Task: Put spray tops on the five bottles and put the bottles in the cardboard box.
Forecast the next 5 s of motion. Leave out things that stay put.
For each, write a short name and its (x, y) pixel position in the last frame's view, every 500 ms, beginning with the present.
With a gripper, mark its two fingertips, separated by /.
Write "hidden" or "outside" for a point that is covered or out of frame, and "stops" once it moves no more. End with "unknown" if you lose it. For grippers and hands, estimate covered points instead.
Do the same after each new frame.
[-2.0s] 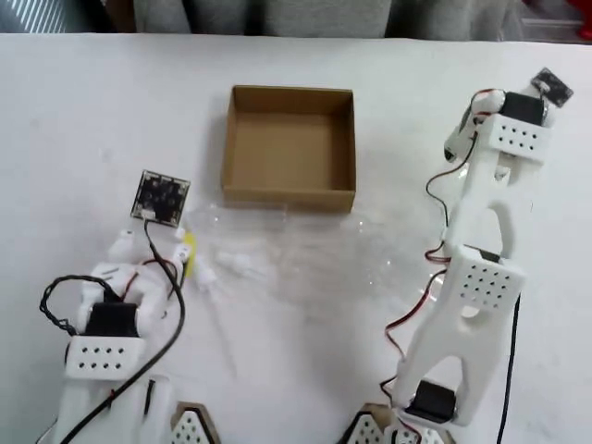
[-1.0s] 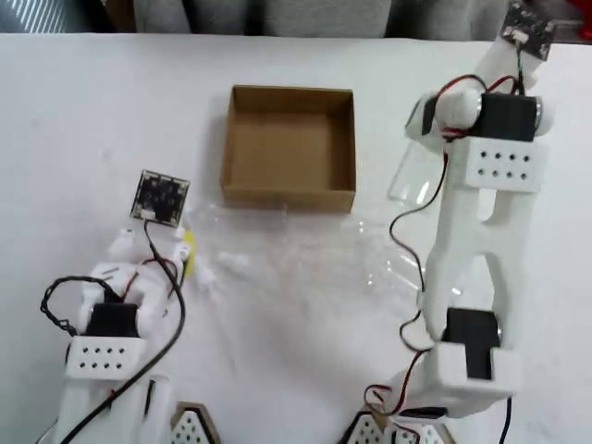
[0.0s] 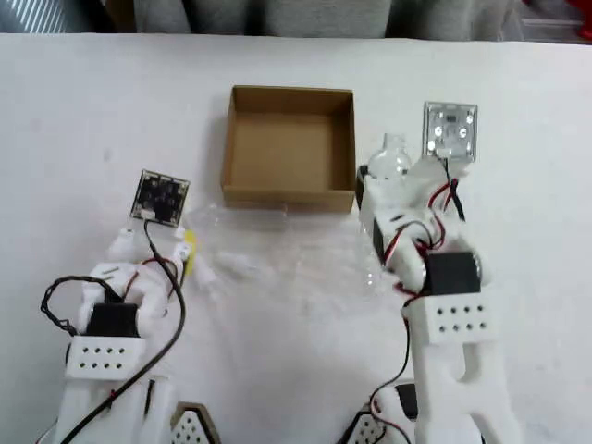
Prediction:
clear plastic bottle: (388, 196) (357, 224) (329, 267) (299, 316) (285, 328) (281, 329) (280, 328) (280, 328) (283, 327) (293, 318) (300, 308)
white spray top: (253, 269) (253, 269) (253, 269) (253, 269) (253, 269) (253, 269) (253, 269) (253, 269) (255, 261) (256, 252) (257, 250)
clear plastic bottle: (410, 282) (410, 282) (410, 282) (410, 282) (410, 282) (410, 282) (410, 282) (410, 282) (416, 274) (418, 271) (414, 275)
clear plastic bottle: (339, 265) (339, 265) (339, 265) (339, 265) (339, 265) (339, 265) (339, 265) (339, 265) (352, 258) (359, 257) (356, 263)
clear plastic bottle: (334, 232) (334, 232) (334, 232) (334, 232) (334, 232) (334, 232) (334, 232) (334, 231) (336, 224) stops
left gripper: (176, 230)/(190, 230) (176, 230)/(190, 230) (176, 230)/(190, 230) (176, 230)/(190, 230) (169, 229)/(183, 229) (149, 225)/(164, 223) (138, 214)/(156, 210) (129, 205)/(165, 203) (122, 214)/(174, 210) (134, 224)/(192, 219) (201, 261)/(256, 267)
right gripper: (363, 167)/(411, 171) (330, 193)/(377, 191) (301, 244)/(343, 234) (277, 301)/(313, 284) (263, 318)/(298, 302) (259, 321)/(294, 305) (259, 321)/(293, 304) (259, 321)/(293, 304) (262, 319)/(296, 302) (274, 317)/(309, 299) (319, 307)/(351, 296)

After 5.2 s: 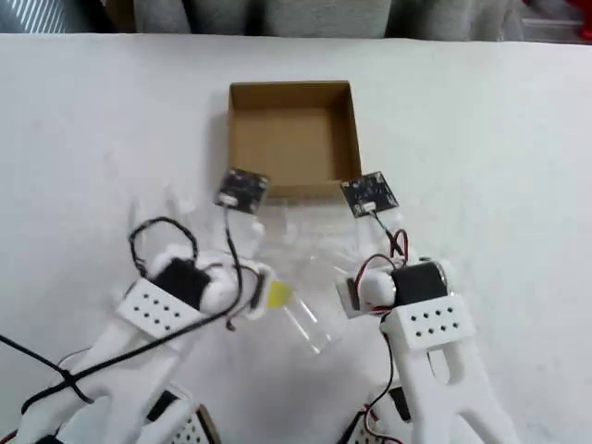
clear plastic bottle: (302, 305) (301, 306) (300, 307) (296, 307) (286, 308) (275, 308) (263, 309) (255, 310) stops
left gripper: (239, 285)/(291, 297) (248, 291)/(309, 299) (258, 297)/(327, 300) (262, 301)/(331, 305) (258, 301)/(316, 315) (254, 298)/(303, 319) (254, 284)/(301, 297) (256, 269)/(297, 278) (259, 268)/(286, 278) (263, 275)/(291, 291) (261, 275)/(296, 297)
right gripper: (344, 302)/(375, 294) (343, 301)/(371, 293) (341, 300)/(368, 293) (340, 300)/(365, 292) (340, 300)/(365, 292) (342, 299)/(367, 292) (351, 297)/(375, 292) (407, 302)/(426, 305) (483, 342)/(495, 356) (475, 360)/(487, 372) (475, 363)/(487, 374)

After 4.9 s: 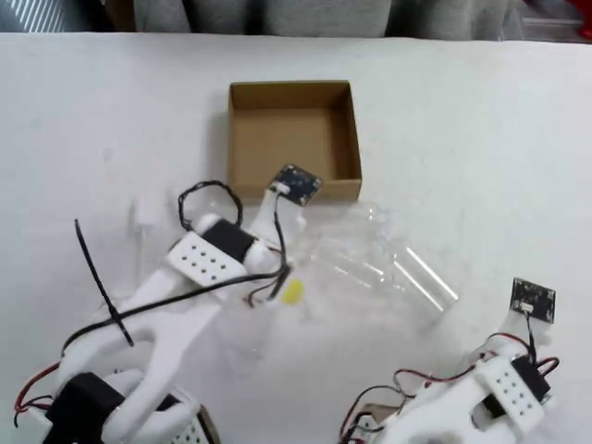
clear plastic bottle: (254, 311) (254, 311) (254, 311) (254, 311) (255, 310) (256, 309) (258, 303) (230, 282) (158, 261) (91, 271) (57, 282)
left gripper: (262, 276)/(296, 298) (259, 275)/(296, 291) (257, 279)/(290, 293) (253, 279)/(303, 298) (252, 281)/(312, 303) (250, 285)/(304, 306) (253, 282)/(294, 302) (225, 255)/(267, 269) (144, 230)/(188, 227) (68, 242)/(110, 223) (28, 257)/(66, 231)
right gripper: (475, 363)/(487, 375) (474, 363)/(487, 373) (472, 363)/(485, 373) (472, 363)/(485, 373) (472, 363)/(485, 373) (472, 363)/(485, 373) (472, 363)/(485, 373) (471, 362)/(484, 372) (466, 359)/(479, 369) (455, 342)/(470, 350) (413, 300)/(430, 301)

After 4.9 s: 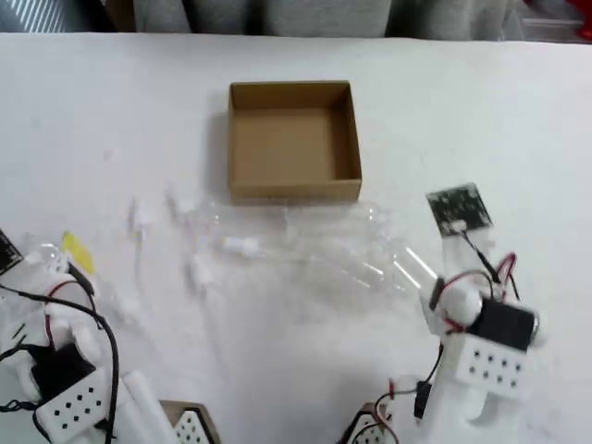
clear plastic bottle: (57, 282) (57, 280) (61, 270) (66, 267) (68, 265) (68, 265) (68, 265) (68, 265) (71, 261) (91, 241) (131, 225)
white spray top: (257, 250) (257, 250) (257, 250) (257, 250) hidden hidden hidden hidden (305, 247) (311, 240) (318, 194)
left gripper: (28, 258)/(67, 232) (28, 254)/(66, 228) (34, 254)/(73, 232) (39, 256)/(78, 232) (41, 256)/(80, 231) (41, 256)/(80, 231) (41, 256)/(80, 231) (41, 256)/(80, 231) (45, 251)/(84, 227) (64, 227)/(107, 206) (111, 204)/(157, 192)
right gripper: (431, 305)/(449, 310) (340, 277)/(358, 265) (305, 287)/(319, 270) (274, 283)/(285, 258) (257, 279)/(266, 250) (248, 274)/(256, 245) (256, 265)/(266, 242) (275, 252)/(291, 241) (291, 240)/(312, 238) (298, 230)/(319, 228) (307, 172)/(331, 172)

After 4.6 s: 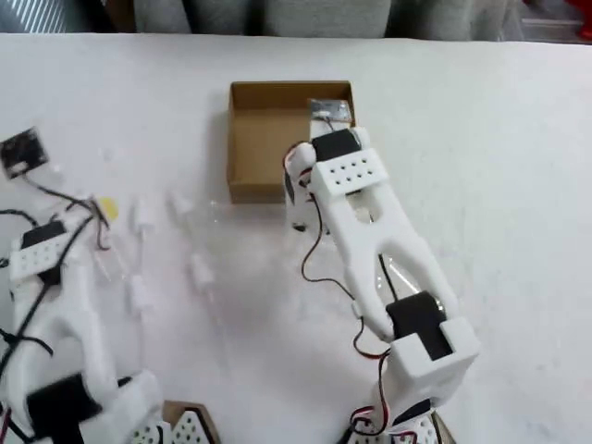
clear plastic bottle: (94, 237) (140, 221) (185, 206) (214, 197) (221, 208) (228, 228) (231, 234) (232, 239) stops
white spray top: (312, 239) (319, 182) (327, 126) (315, 86) (279, 85) (256, 96) (245, 93) (242, 98) (242, 103) (241, 112) (240, 124)
left gripper: (68, 222)/(111, 202) (122, 199)/(168, 190) (176, 176)/(226, 178) (208, 163)/(260, 170) (214, 170)/(266, 180) (226, 183)/(276, 199) (231, 189)/(279, 208) (231, 193)/(278, 213) stops
right gripper: (300, 228)/(320, 226) (308, 157)/(334, 159) (317, 86)/(348, 92) (304, 35)/(341, 43) (261, 37)/(302, 40) (231, 55)/(273, 51) (219, 50)/(261, 44) (215, 57)/(256, 49) (214, 64)/(254, 56) (214, 74)/(253, 67) (214, 87)/(251, 81)

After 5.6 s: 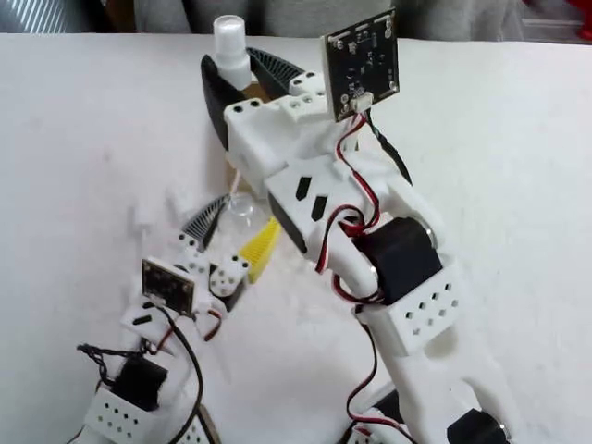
clear plastic bottle: (232, 241) (232, 241) (229, 238) (228, 238) (228, 238) (228, 238) (228, 238) (228, 238) (224, 236) (219, 234) (209, 231)
white spray top: (234, 97) (236, 95) (237, 98) (240, 107) (237, 133) (233, 175) (235, 202) (231, 214) (228, 221) (222, 219) (211, 215)
left gripper: (230, 194)/(278, 216) (229, 194)/(277, 216) (226, 192)/(274, 213) (226, 191)/(273, 212) (225, 191)/(273, 213) (225, 192)/(273, 213) (224, 193)/(272, 213) (221, 193)/(271, 212) (216, 191)/(269, 207) (212, 189)/(265, 203) (201, 185)/(255, 195)
right gripper: (205, 55)/(246, 48) (208, 54)/(250, 46) (210, 56)/(251, 49) (213, 67)/(253, 60) (212, 97)/(249, 89) (208, 141)/(244, 131) (216, 172)/(249, 160) (213, 186)/(247, 171) (211, 186)/(253, 160) (246, 161)/(293, 138) (350, 154)/(401, 152)

